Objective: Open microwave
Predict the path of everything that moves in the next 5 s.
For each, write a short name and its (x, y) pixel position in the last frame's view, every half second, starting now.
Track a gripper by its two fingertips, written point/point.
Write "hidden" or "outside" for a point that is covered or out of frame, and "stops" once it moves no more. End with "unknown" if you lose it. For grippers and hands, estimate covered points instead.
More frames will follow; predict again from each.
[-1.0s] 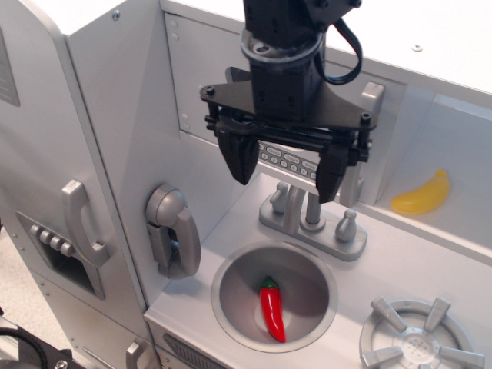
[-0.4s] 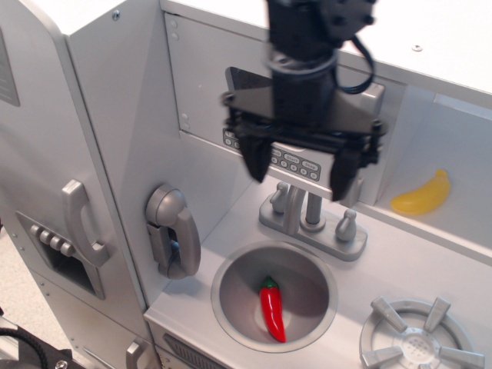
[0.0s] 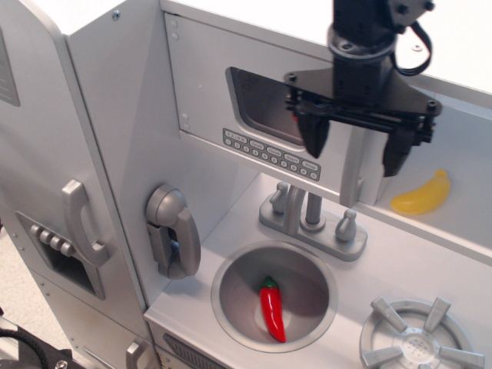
white microwave door: (280, 109) (280, 109) (280, 109) (268, 125) (258, 136) (258, 136) (258, 136) (248, 139) (203, 155) (148, 157) (108, 153)
black robot gripper: (315, 157)/(390, 176) (334, 145)/(394, 163) (344, 145)/(371, 152) (312, 171)/(344, 183) (264, 208)/(328, 232) (360, 241)/(453, 275) (410, 174)/(490, 200) (343, 156)/(418, 178) (250, 194)/(314, 224) (178, 199)/(241, 230) (131, 188)/(190, 219)

